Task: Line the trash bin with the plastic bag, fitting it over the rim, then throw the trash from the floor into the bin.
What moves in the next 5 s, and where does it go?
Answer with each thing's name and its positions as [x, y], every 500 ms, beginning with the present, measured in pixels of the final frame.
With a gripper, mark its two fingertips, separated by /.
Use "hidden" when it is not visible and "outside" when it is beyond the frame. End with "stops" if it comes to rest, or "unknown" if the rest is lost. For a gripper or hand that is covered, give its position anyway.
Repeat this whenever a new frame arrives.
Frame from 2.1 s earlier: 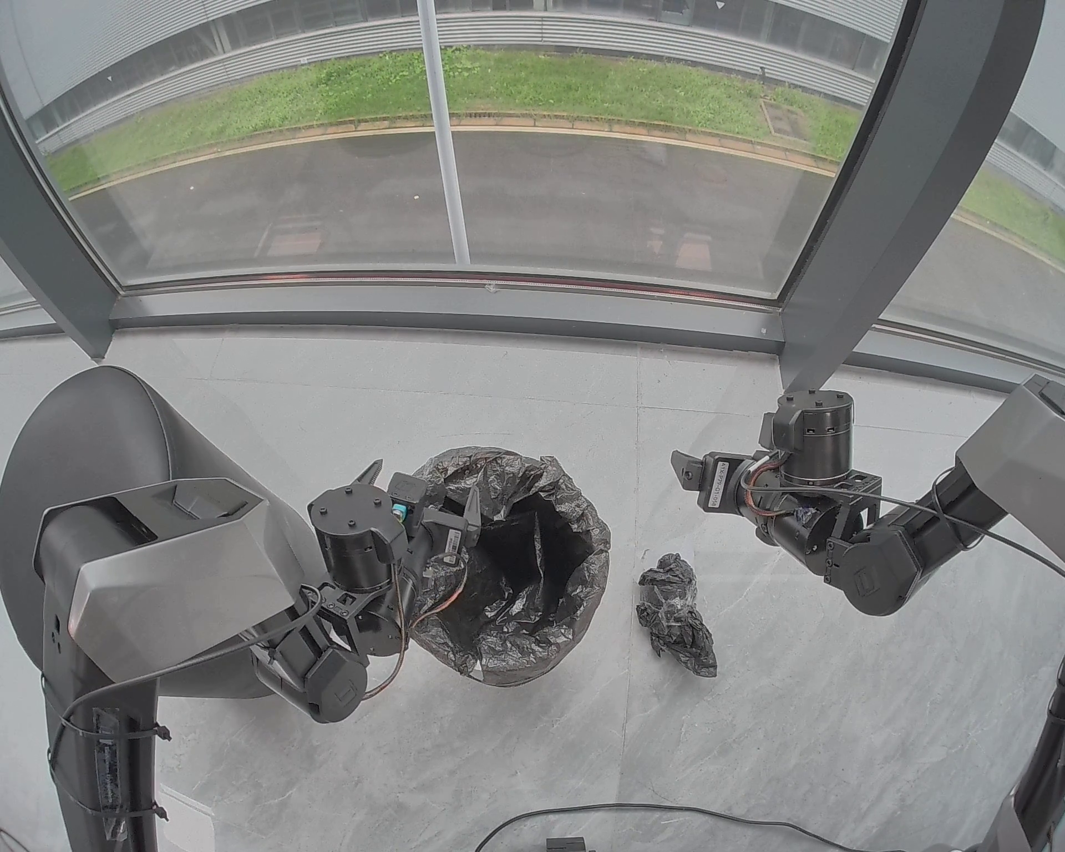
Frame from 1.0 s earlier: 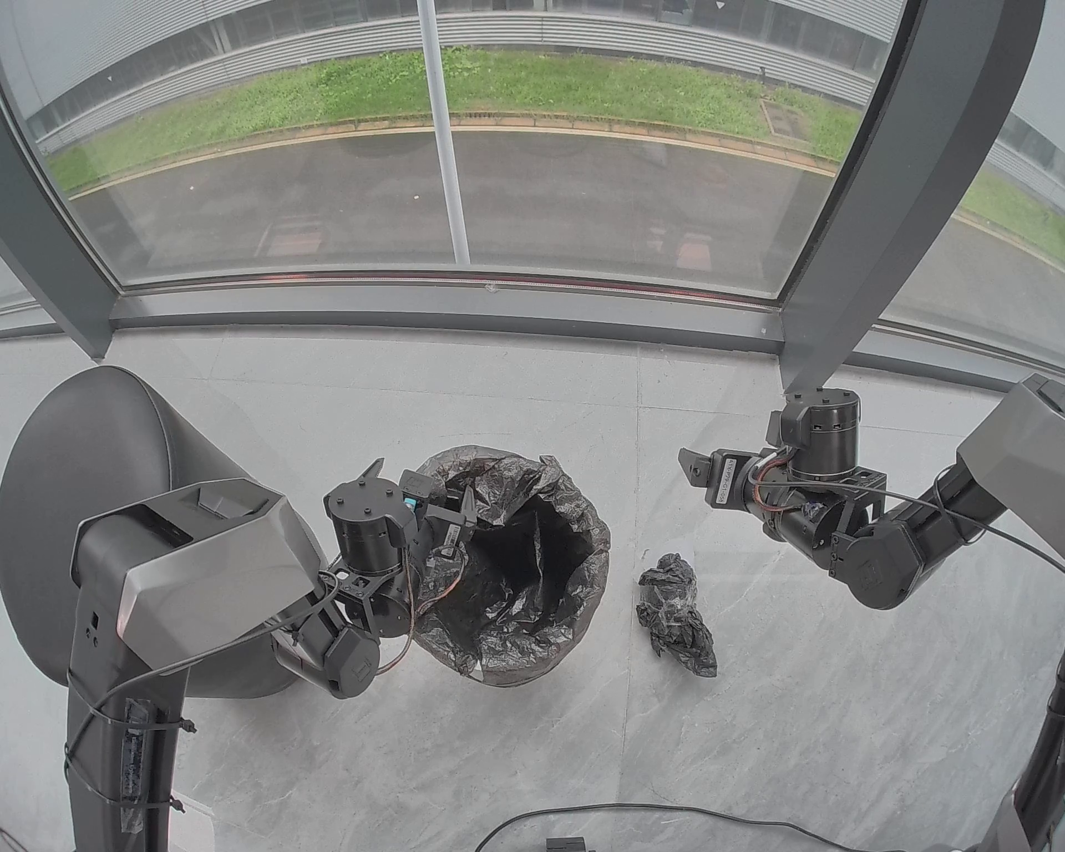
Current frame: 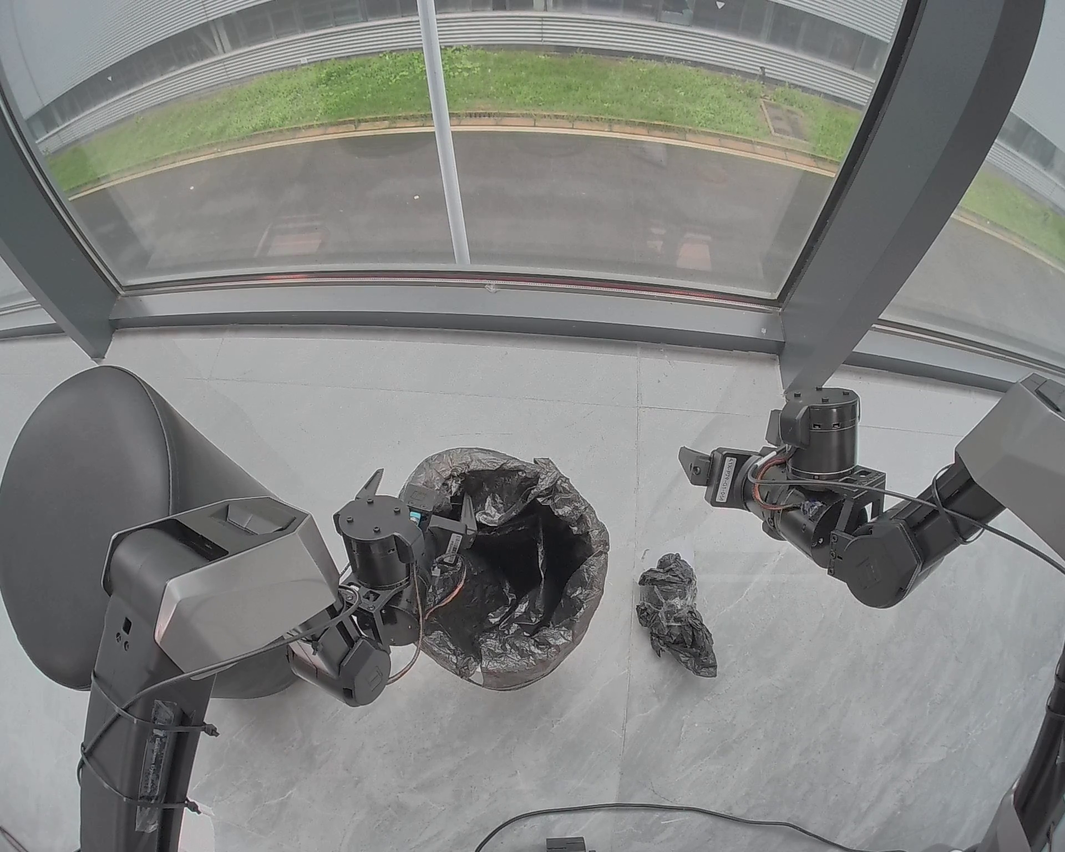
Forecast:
robot's left gripper: [388, 481]/[465, 505] [398, 474]/[482, 498] [322, 470]/[413, 464] [200, 474]/[276, 438] [196, 472]/[264, 428] [188, 602]/[254, 589] [82, 699]/[146, 706] [64, 727]/[130, 735] [68, 742]/[132, 751] stops
robot's right gripper: [686, 454]/[763, 464] [686, 454]/[763, 464] [683, 465]/[758, 473] [686, 481]/[760, 485] [670, 479]/[744, 469] [635, 510]/[708, 493] [635, 541]/[699, 516] [673, 621]/[727, 586] [657, 671]/[710, 634] [699, 711]/[701, 710] [715, 727]/[718, 726]

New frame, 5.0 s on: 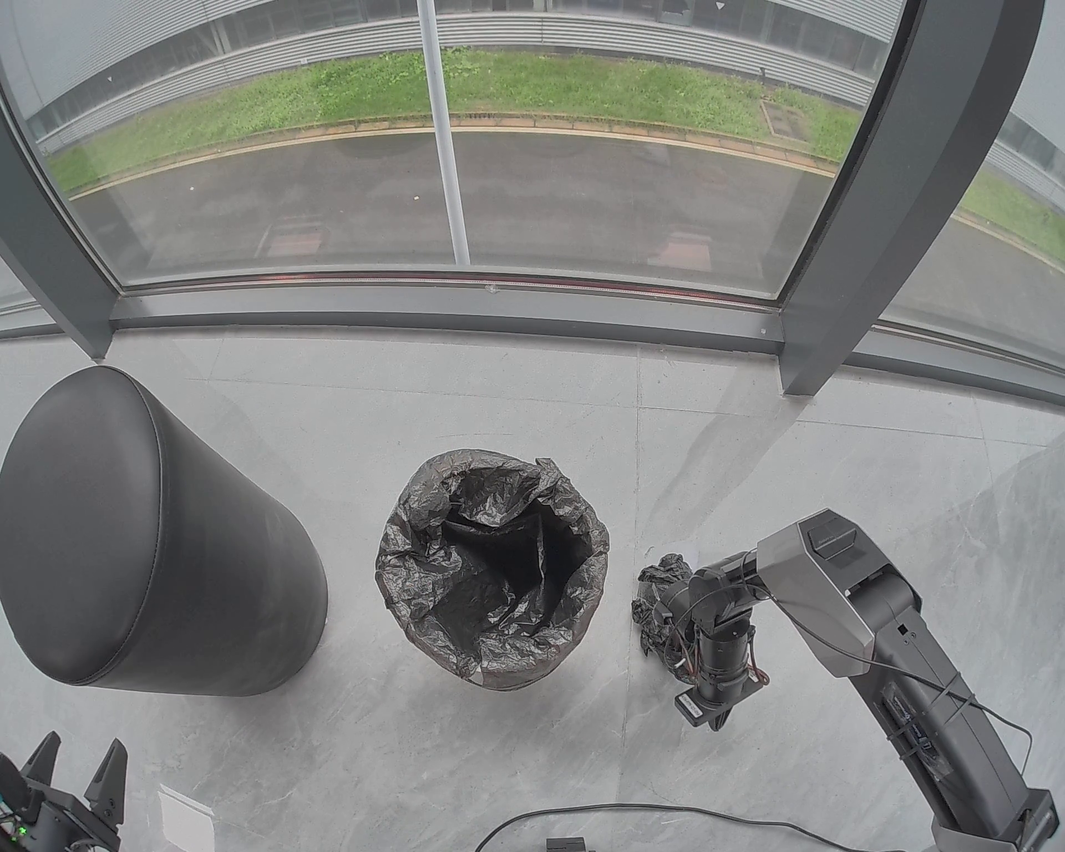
round trash bin: [493, 569] [493, 569] [493, 569] [493, 569] [489, 569] [478, 571] stops
black plastic bin liner: [493, 567] [493, 567] [493, 567] [493, 567] [489, 567] [476, 569] stops
crumpled black plastic trash: [669, 617] [669, 618] [666, 621] [667, 617] [658, 604] [636, 591] [627, 551] [619, 516] [602, 456] [536, 441] [463, 468]
robot's left gripper: [64, 739]/[125, 748] [61, 738]/[121, 746] [60, 738]/[120, 745] [54, 735]/[111, 743] [47, 728]/[112, 746] [17, 722]/[85, 732] [9, 710]/[79, 728] [24, 714]/[78, 724] [3, 714]/[58, 714] [10, 712]/[66, 718] [44, 711]/[126, 764]
robot's right gripper: [715, 727]/[718, 726] [669, 687]/[726, 653] [641, 649]/[697, 616] [667, 635]/[670, 633] [657, 616]/[660, 614] [633, 601]/[637, 599] [623, 558]/[626, 556] [616, 523]/[620, 521] [619, 460]/[623, 457] [543, 454]/[548, 450] [478, 493]/[482, 489]

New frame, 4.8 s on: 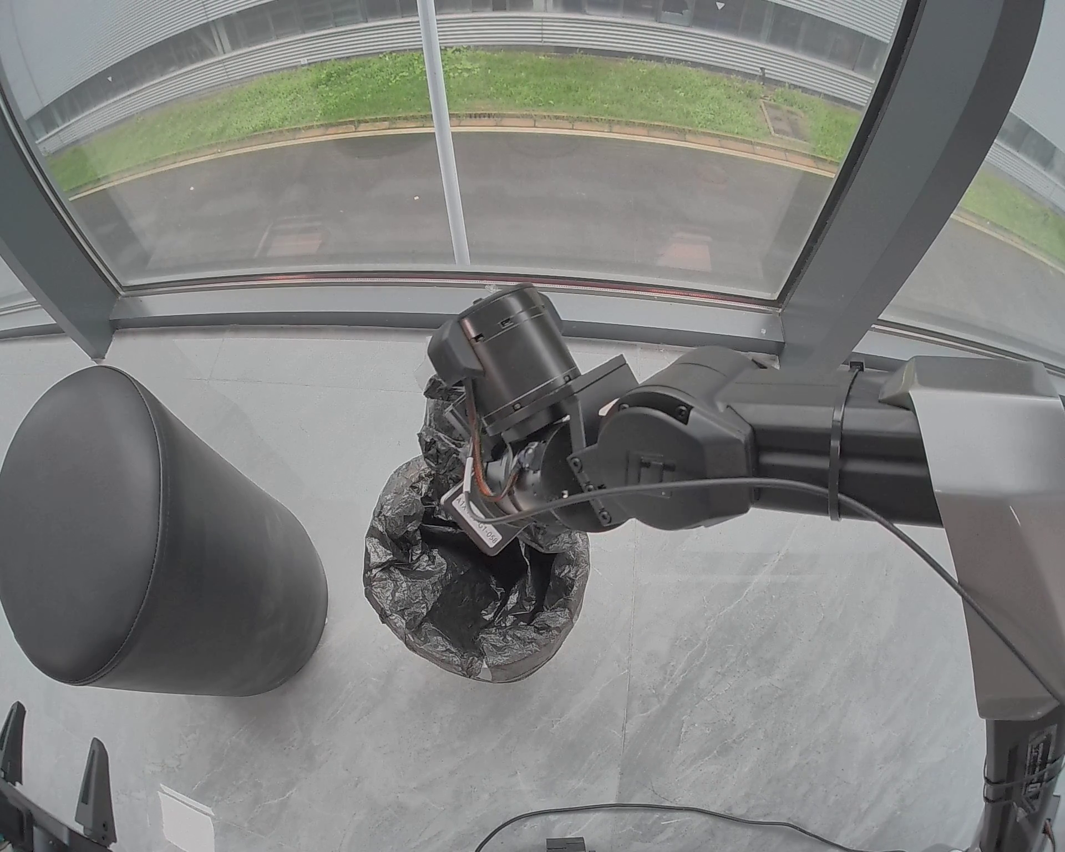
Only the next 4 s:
crumpled black plastic trash: [476, 449] [443, 496] [454, 515] [465, 535] [476, 554] [475, 562] hidden hidden hidden
robot's left gripper: [28, 708]/[102, 743] [27, 710]/[100, 742] [59, 729]/[136, 772] stops
robot's right gripper: [492, 480]/[496, 476] [464, 519]/[468, 515] [444, 559]/[448, 555] [454, 579]/[458, 575] [489, 568]/[492, 565] [488, 578]/[491, 574] [456, 601]/[515, 535] [468, 619]/[525, 548] [522, 694]/[590, 619]

